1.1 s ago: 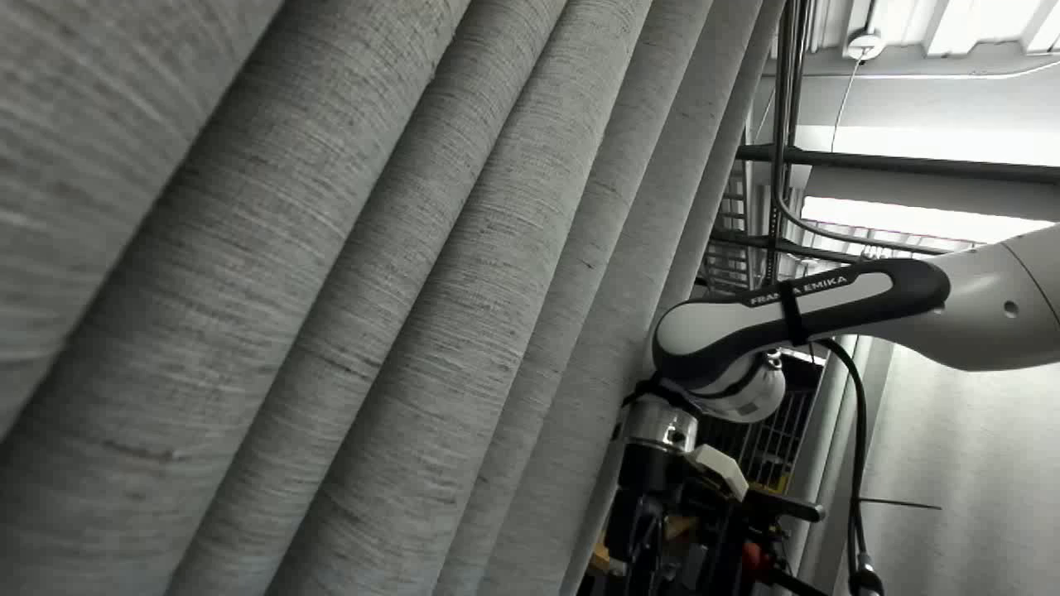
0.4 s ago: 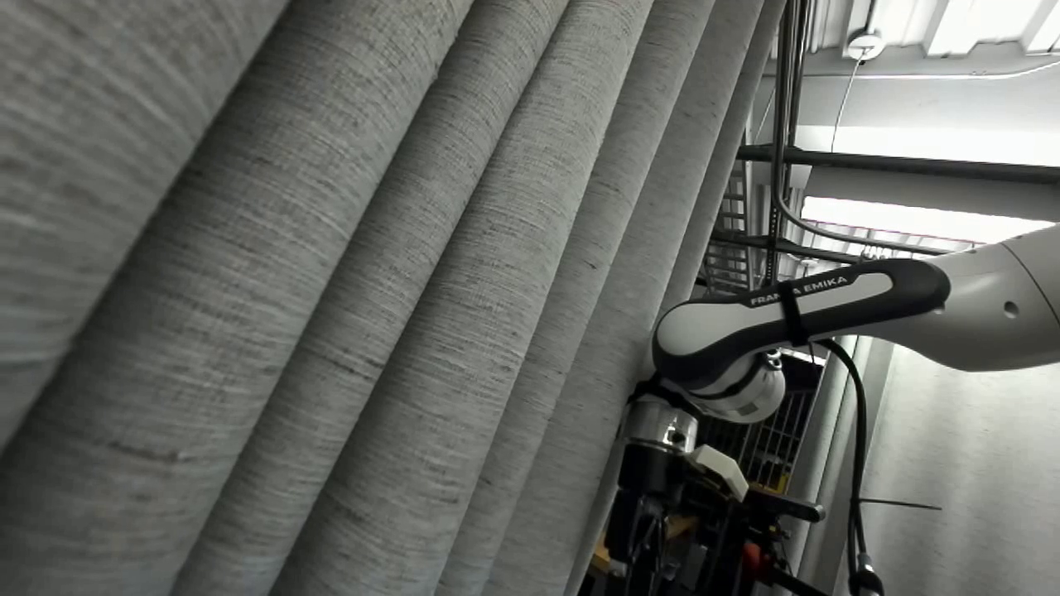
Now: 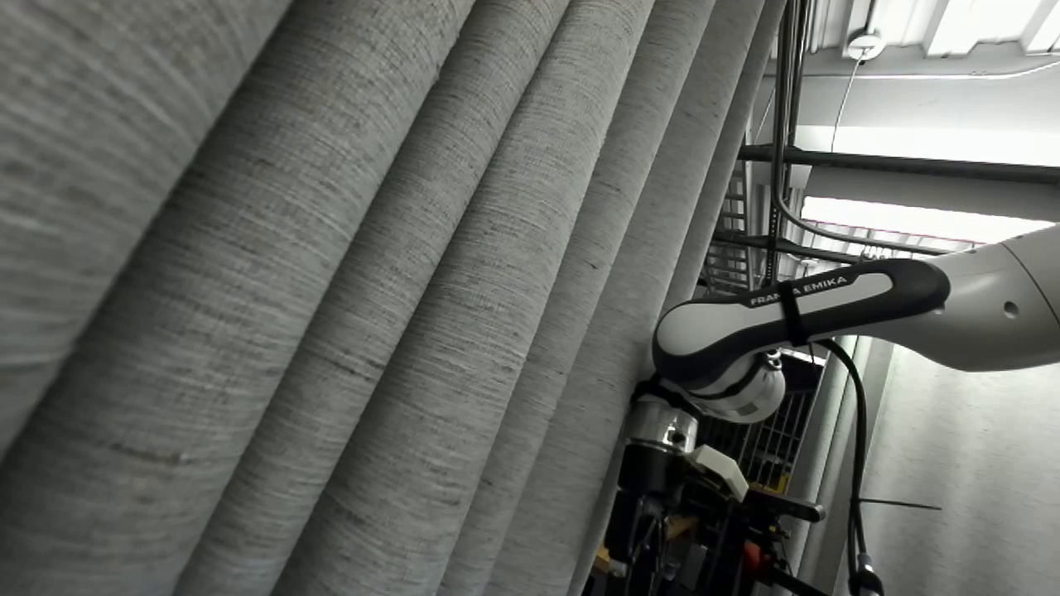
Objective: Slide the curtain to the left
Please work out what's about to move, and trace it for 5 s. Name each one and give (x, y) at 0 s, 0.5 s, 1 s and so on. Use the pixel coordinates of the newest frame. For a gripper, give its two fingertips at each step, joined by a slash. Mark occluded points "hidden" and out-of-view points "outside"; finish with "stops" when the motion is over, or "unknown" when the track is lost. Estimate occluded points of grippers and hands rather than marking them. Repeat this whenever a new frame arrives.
grey curtain: (348, 281) (348, 281) (348, 281) (348, 281) (348, 281) (348, 281) (348, 281) (347, 281) (341, 281) (333, 280) (322, 279)
black robot gripper: (621, 579)/(639, 588) (620, 578)/(639, 586) (608, 558)/(629, 568) (617, 490)/(638, 503) (624, 436)/(640, 452) (631, 390)/(638, 408) (638, 344)/(636, 364) (635, 339)/(622, 354) (605, 310)/(607, 327) (593, 305)/(598, 320) (579, 277)/(584, 291)

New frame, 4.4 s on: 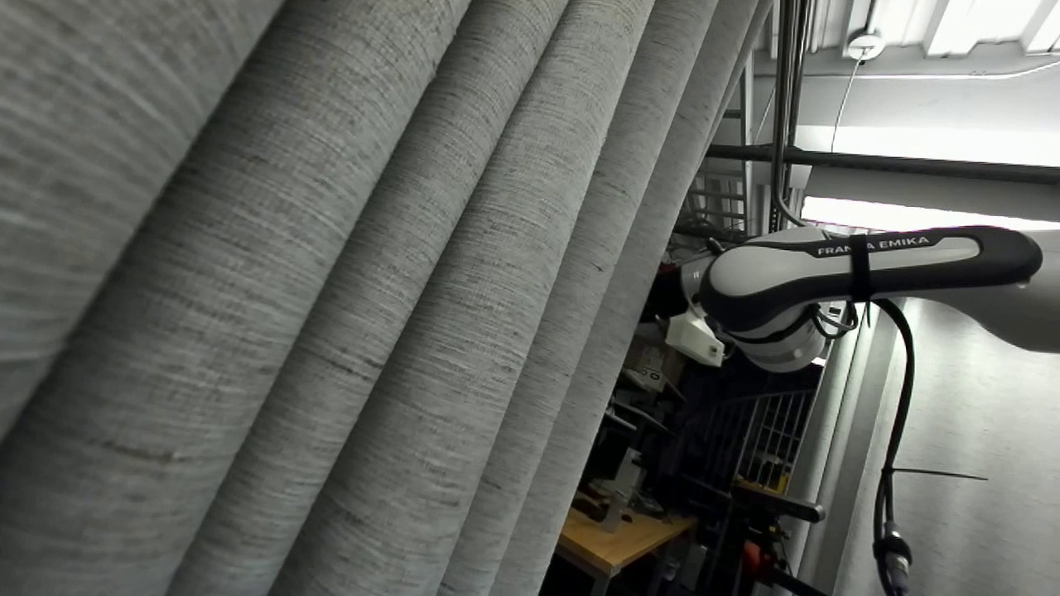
grey curtain: (335, 280) (324, 279) (314, 278) (303, 279) (291, 279) (284, 280) (282, 280) (280, 280) (275, 280) (271, 280) (262, 281)
black robot gripper: (596, 311)/(601, 326) (581, 282)/(587, 297) (567, 254)/(573, 267) (554, 224)/(561, 237) (542, 195)/(550, 207) (534, 181)/(543, 193) (532, 187)/(541, 198) (530, 192)/(540, 204) (526, 198)/(538, 208) (523, 204)/(536, 212) (515, 206)/(529, 215)

